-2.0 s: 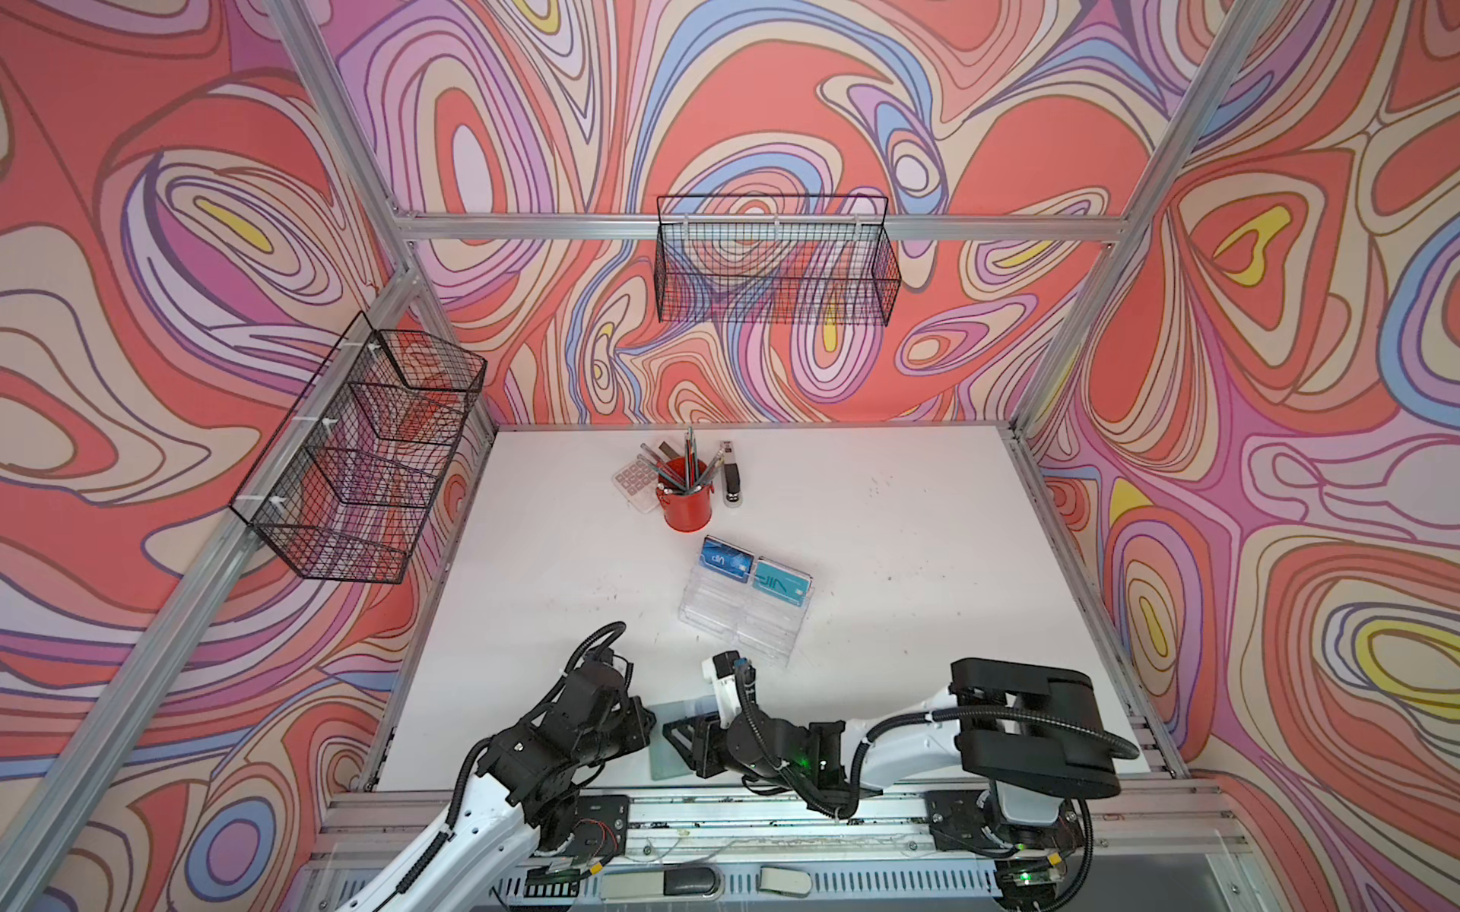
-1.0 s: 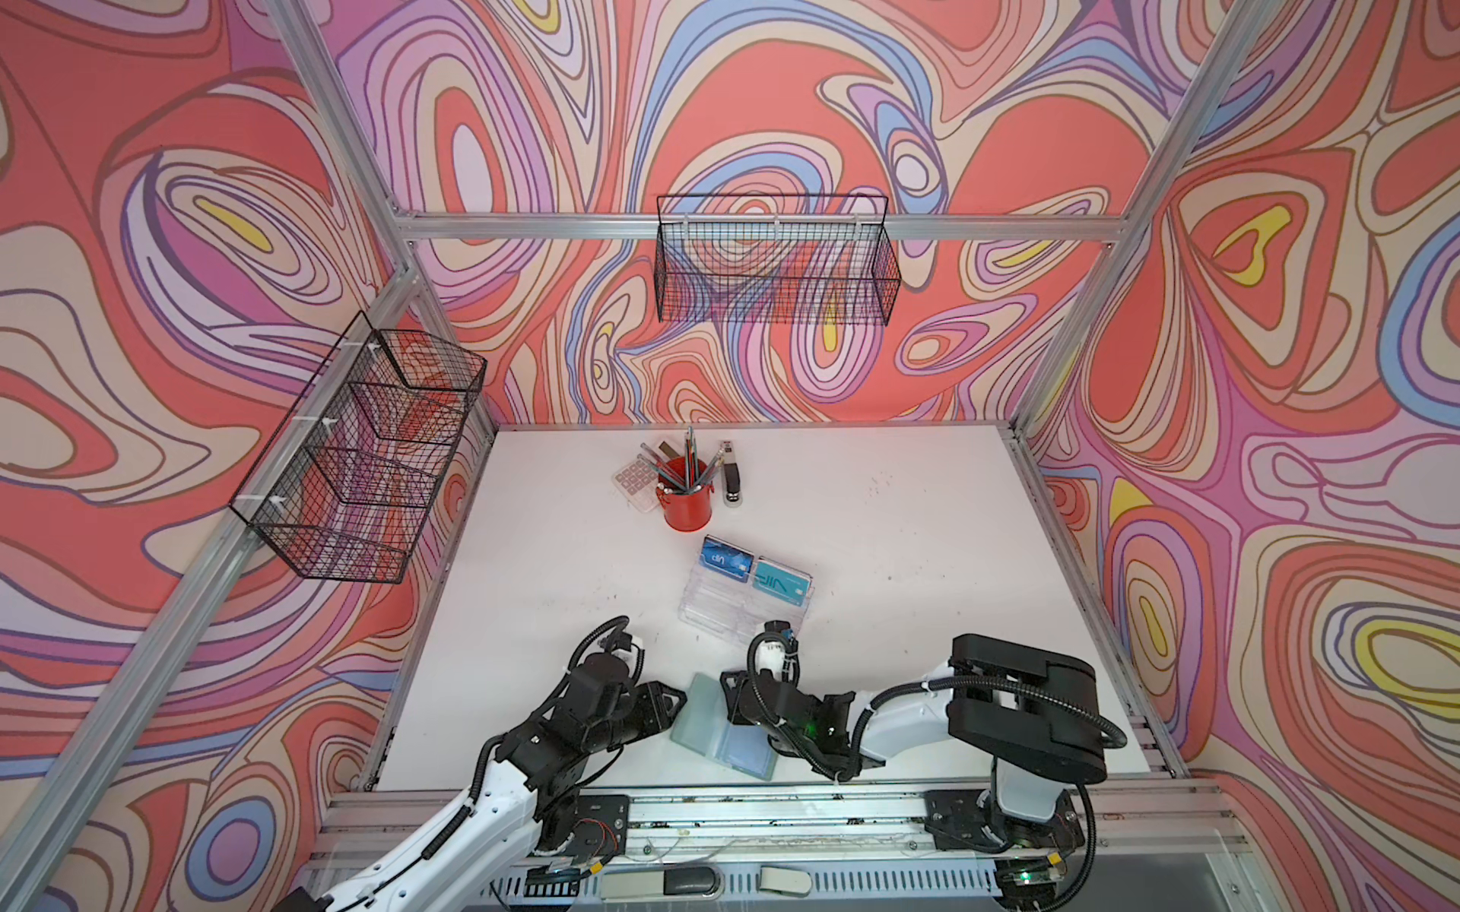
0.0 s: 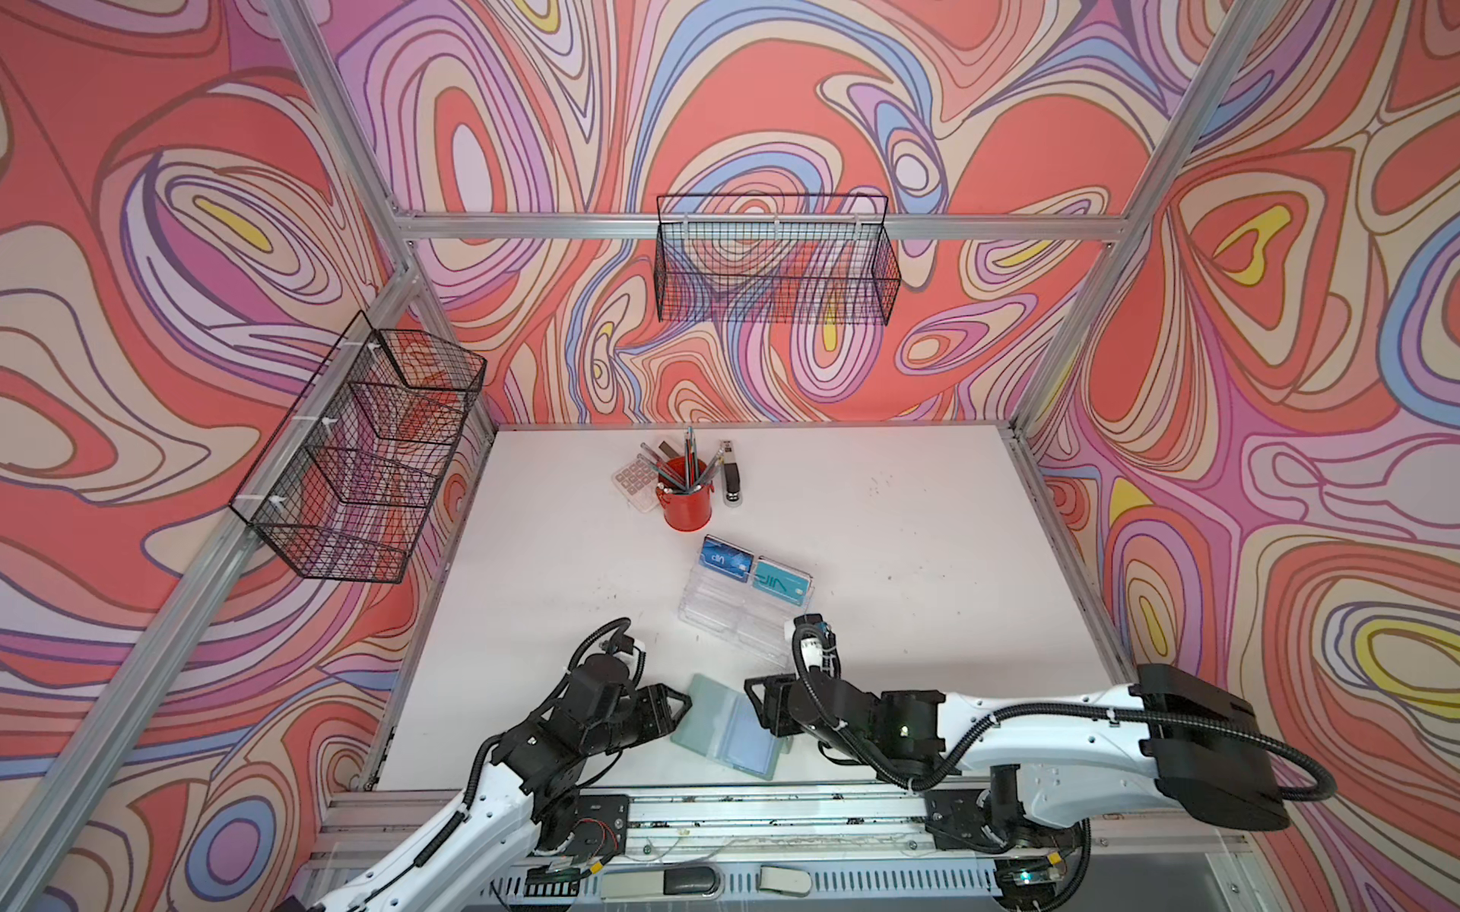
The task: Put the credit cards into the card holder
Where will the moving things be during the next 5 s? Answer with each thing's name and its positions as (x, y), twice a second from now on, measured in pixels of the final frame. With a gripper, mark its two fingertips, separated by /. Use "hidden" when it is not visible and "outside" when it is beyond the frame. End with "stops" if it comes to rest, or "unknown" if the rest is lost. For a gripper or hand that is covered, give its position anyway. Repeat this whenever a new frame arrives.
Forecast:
robot's left gripper: (671, 710)/(690, 703) (678, 710)/(698, 704) (673, 708)/(693, 702) (678, 704)/(698, 697) (641, 671)/(680, 657) (557, 682)/(603, 654) stops
robot's right gripper: (746, 685)/(774, 681) (764, 745)/(793, 736) (784, 726)/(786, 726) (786, 683)/(786, 683) (797, 678)/(797, 678) (781, 666)/(809, 665) (778, 530)/(813, 521) (776, 558)/(809, 547) (769, 567)/(805, 554) (764, 586)/(793, 576) (767, 577)/(777, 573)

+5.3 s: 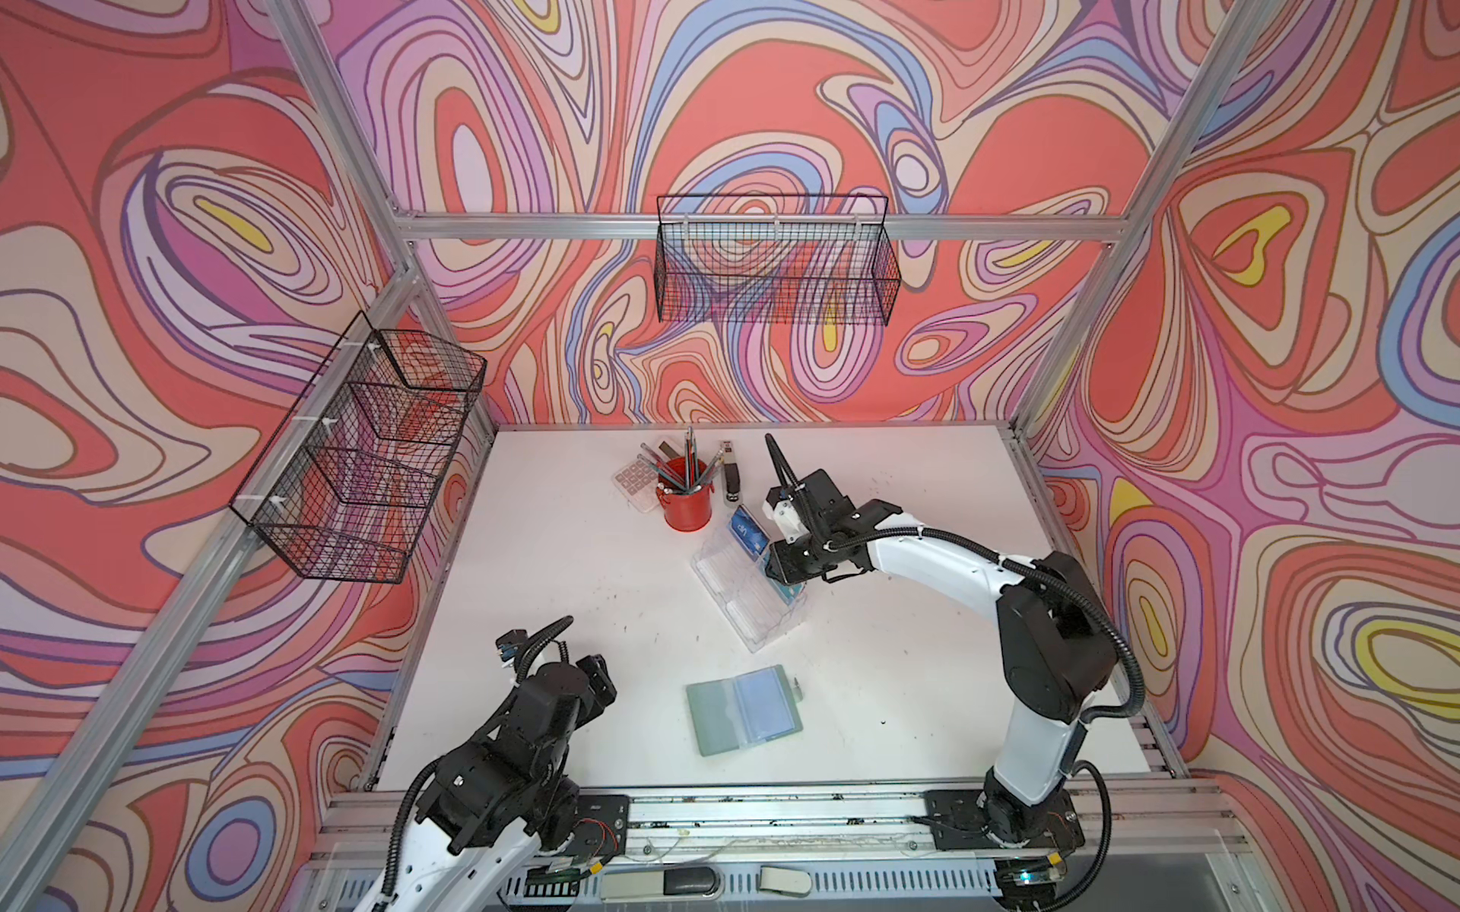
clear plastic card tray: (748, 581) (764, 567) (781, 558) stops
blue credit card: (780, 577) (793, 567) (810, 558) (824, 549) (823, 549) (820, 548) (816, 548) (814, 547) (813, 547) (807, 553) (797, 564)
robot's left gripper: (558, 685)/(601, 659) (558, 685)/(601, 659) (558, 686)/(602, 659) (558, 686)/(602, 659) (558, 686)/(602, 659) (558, 686)/(602, 659) (558, 686)/(602, 659) (558, 686)/(602, 659) (558, 686)/(602, 659) (558, 687)/(602, 660) (595, 661)/(633, 641)
robot's right gripper: (770, 572)/(779, 570) (783, 559)/(792, 557) (810, 544)/(819, 544) (822, 547)/(845, 545) (818, 555)/(836, 554) (813, 559)/(828, 558) (806, 555)/(820, 555) (806, 549)/(820, 549) (812, 547)/(820, 547) (823, 544)/(823, 544) (860, 522)/(860, 522)

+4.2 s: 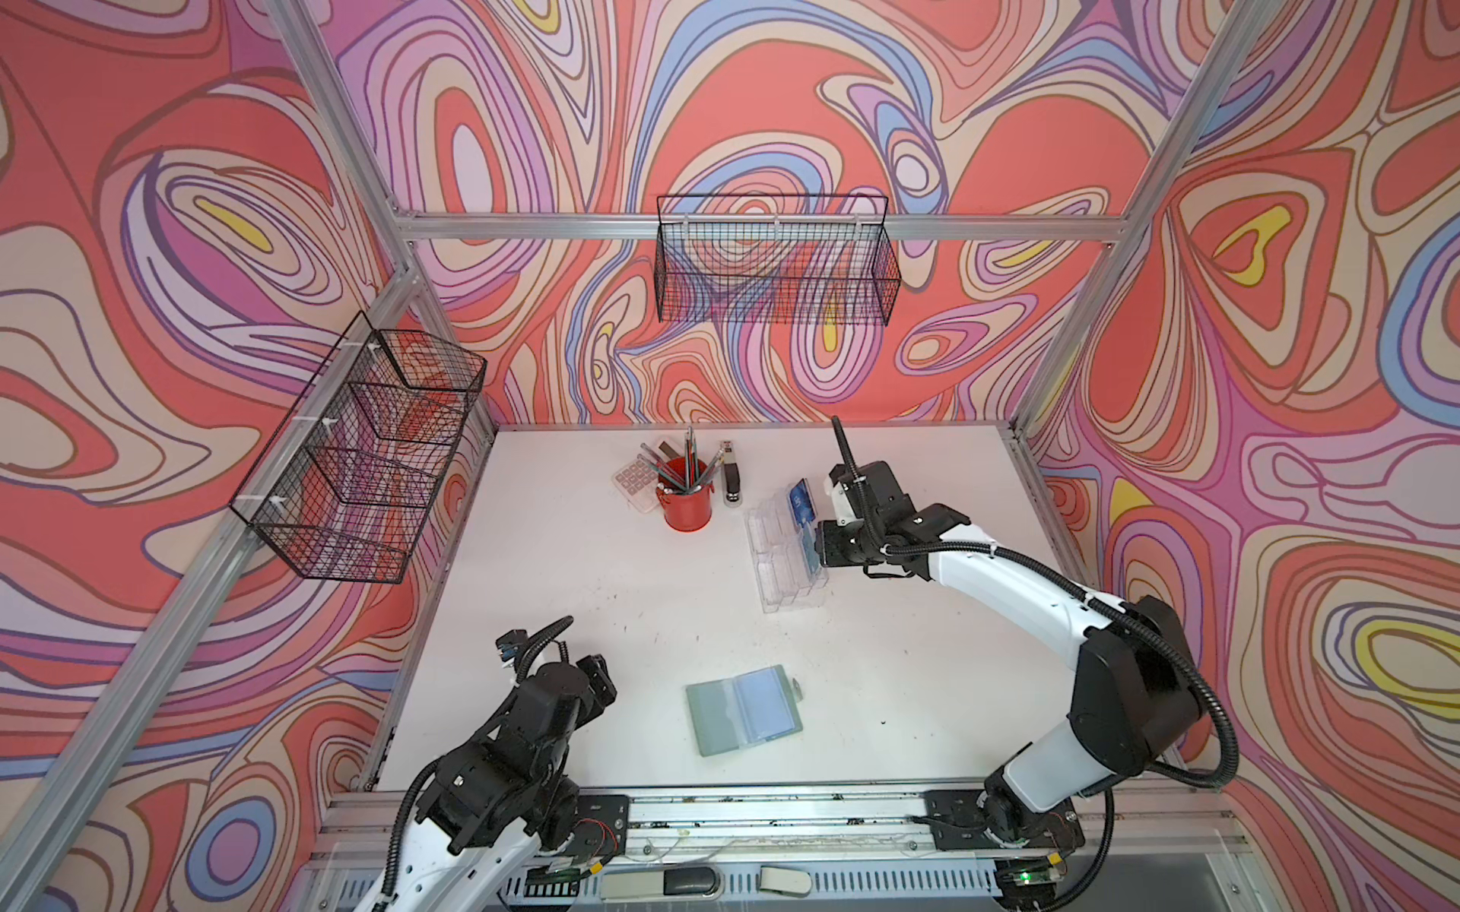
blue credit card: (812, 547) (802, 558) (792, 569) (775, 577) (748, 579) (721, 581) (728, 595) (720, 606) (716, 609) (748, 616) (753, 670)
robot's left gripper: (558, 686)/(602, 659) (559, 687)/(604, 660) (649, 622)/(674, 611) (705, 585)/(716, 576) (709, 580)/(718, 572) (717, 571)/(717, 571) (723, 580)/(723, 580) (716, 592)/(716, 592) (714, 596)/(715, 595) (674, 620)/(692, 608) (670, 688)/(690, 678)
robot's right gripper: (816, 546)/(821, 546) (832, 539)/(832, 539) (866, 546)/(866, 546) (774, 587)/(774, 587) (740, 586)/(740, 586) (732, 597)/(734, 600) (747, 573)/(758, 577) (707, 590)/(712, 590) (722, 605)/(724, 605) (756, 612)/(756, 612) (759, 665)/(759, 665)

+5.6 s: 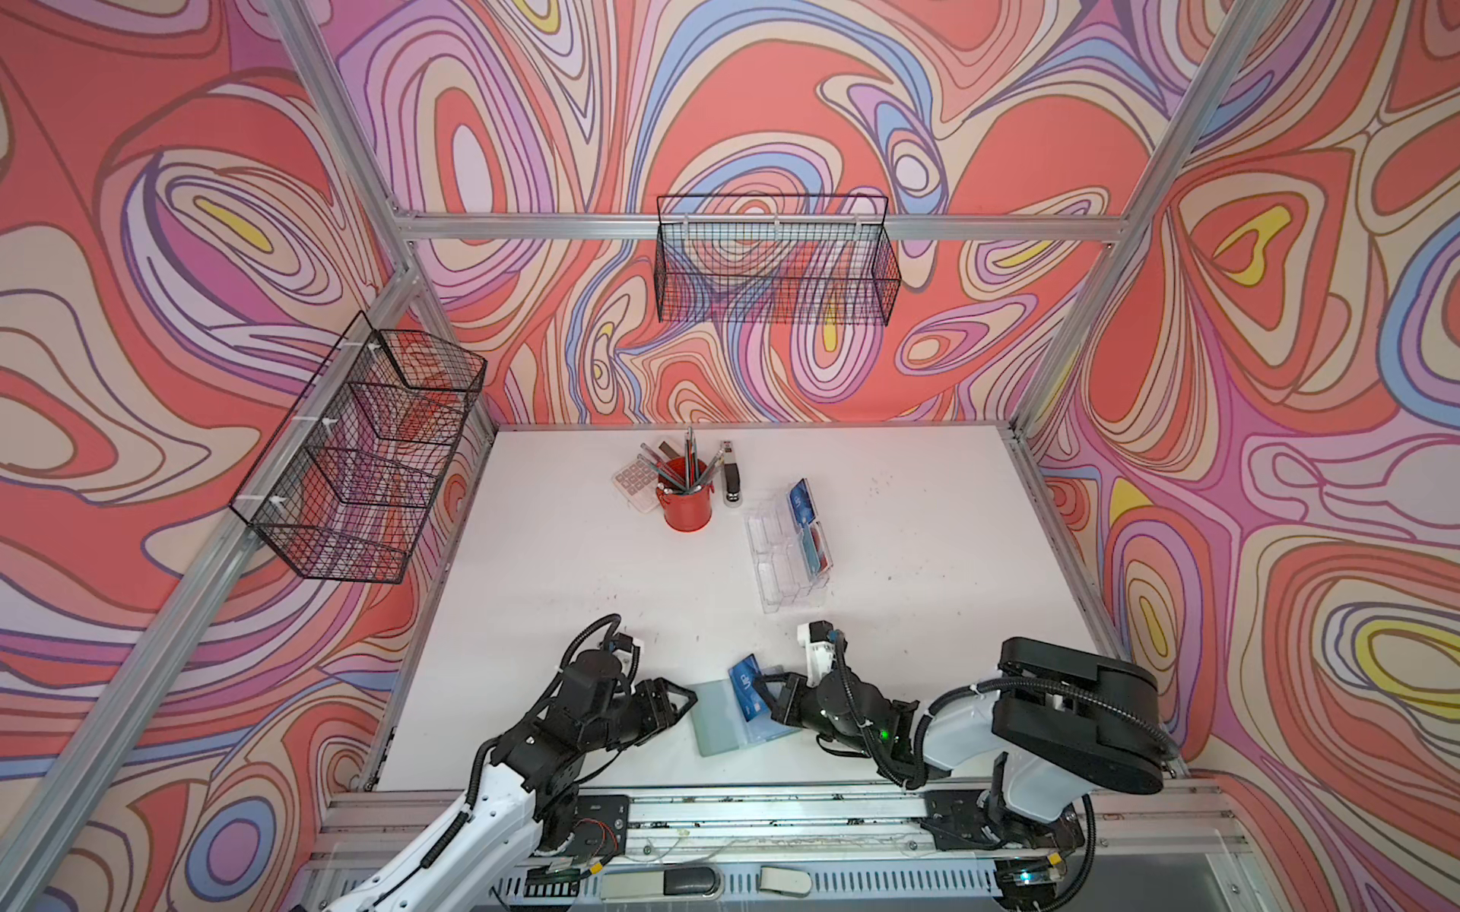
blue credit card: (748, 686) (747, 699) (746, 702) (745, 703) (748, 705) (741, 707) (738, 707) (736, 708) (734, 709) (730, 710) (722, 710)
robot's right gripper: (754, 681)/(754, 681) (754, 693)/(754, 693) (753, 700)/(753, 700) (748, 699)/(748, 699) (757, 702)/(757, 702) (749, 703)/(749, 703) (747, 702)/(750, 703) (749, 690)/(766, 695) (741, 692)/(750, 694) (738, 696)/(752, 698) (718, 706)/(733, 707)

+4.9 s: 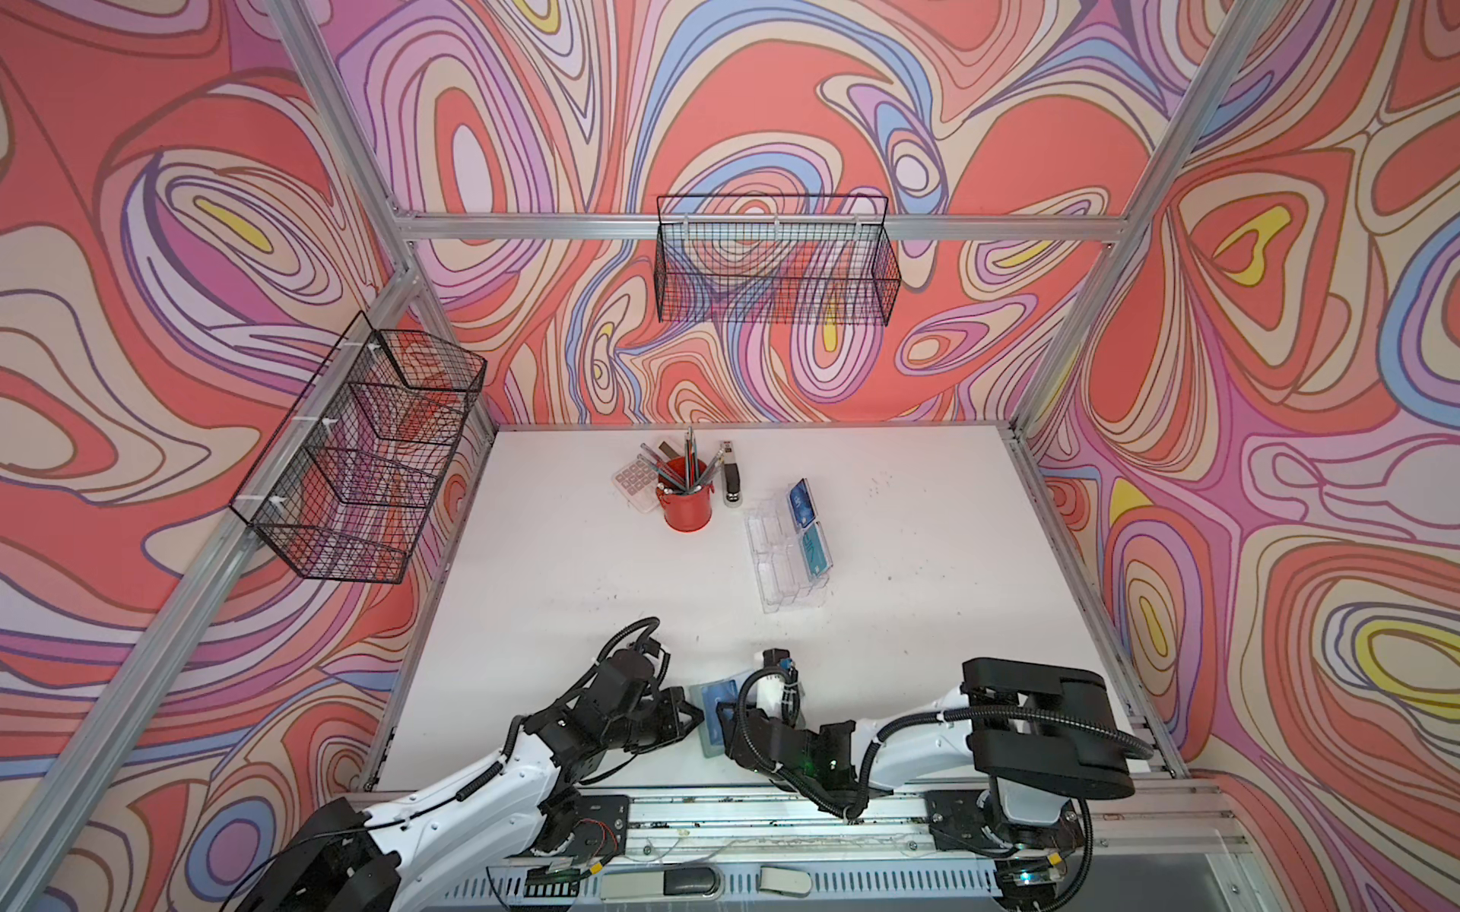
robot's left gripper: (702, 717)/(702, 717) (707, 708)/(707, 708) (706, 709)/(706, 709) (690, 698)/(691, 698) (669, 701)/(695, 692) (661, 699)/(689, 690) (669, 702)/(695, 693) (669, 696)/(695, 687) (645, 691)/(673, 680) (612, 681)/(650, 666) (600, 700)/(644, 672)
robot's right gripper: (718, 707)/(733, 708) (732, 699)/(758, 700) (723, 704)/(741, 703) (725, 688)/(749, 687) (745, 683)/(771, 682) (729, 681)/(751, 680) (718, 685)/(740, 683) (703, 688)/(725, 685) (679, 700)/(698, 697) (700, 630)/(725, 627) (842, 508)/(869, 517)

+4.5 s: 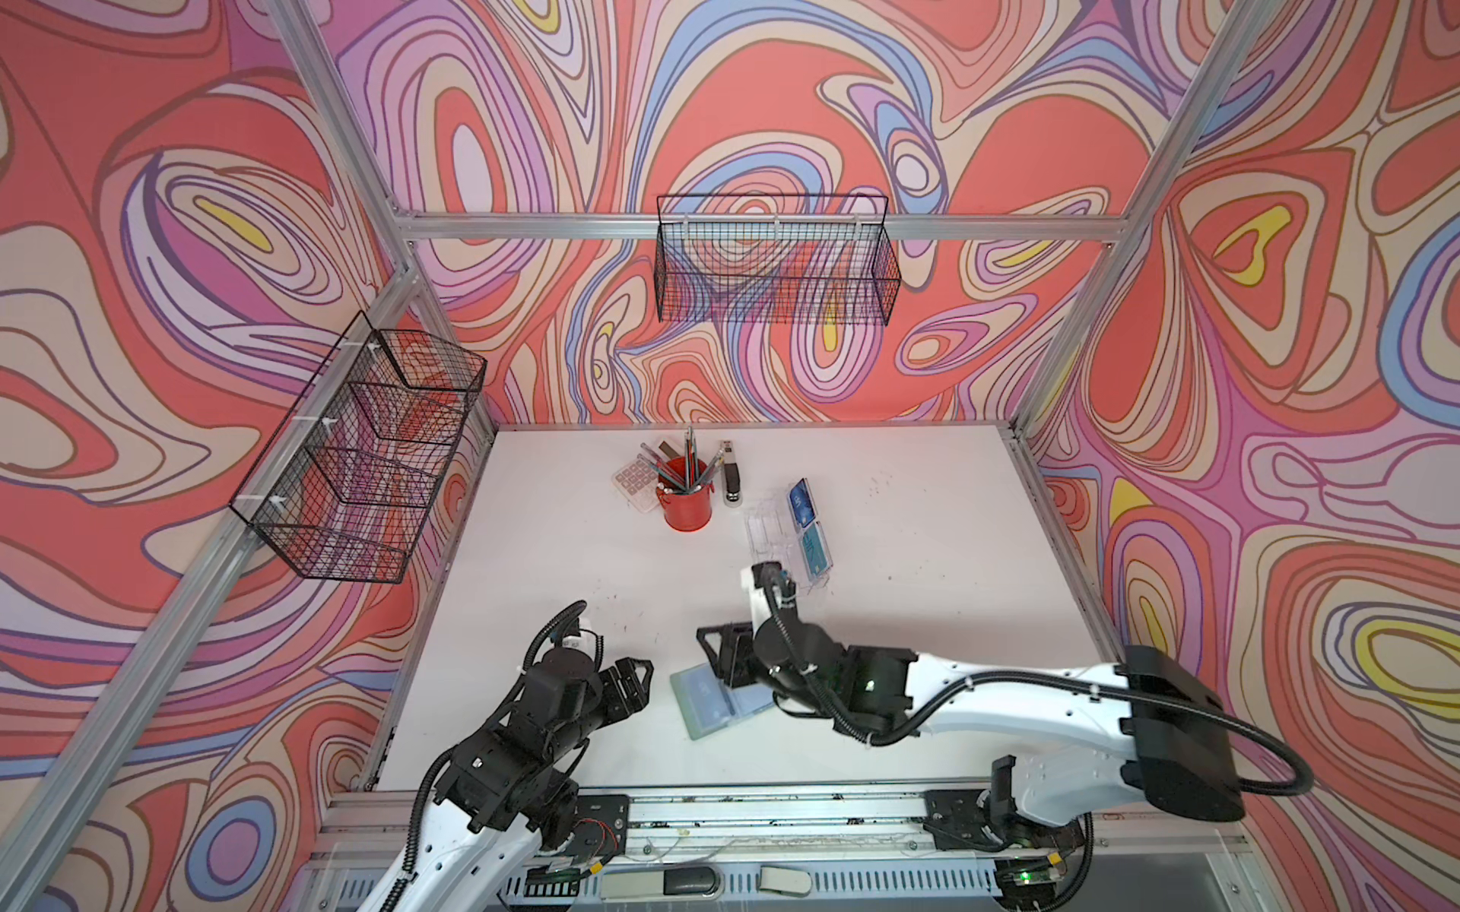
blue credit card: (814, 549) (814, 549) (814, 549) (814, 549) (812, 549) (808, 547) (810, 545) (813, 542) (831, 548) (826, 591) (788, 653)
robot's left gripper: (612, 681)/(650, 666) (600, 700)/(644, 672) (610, 700)/(654, 672) (614, 698)/(657, 670) (614, 696)/(657, 668) (614, 696)/(657, 669) (614, 696)/(657, 669) (614, 696)/(657, 669) (620, 695)/(662, 668) (632, 704)/(667, 670) (653, 691)/(684, 663)
robot's right gripper: (700, 630)/(725, 627) (842, 508)/(869, 517) (813, 542)/(836, 547) (813, 549)/(820, 550) (800, 549)/(811, 550) (798, 546)/(808, 547) (801, 542)/(808, 543) (812, 540)/(812, 540) (851, 527)/(851, 527) (803, 611)/(803, 611) (780, 661)/(780, 661)

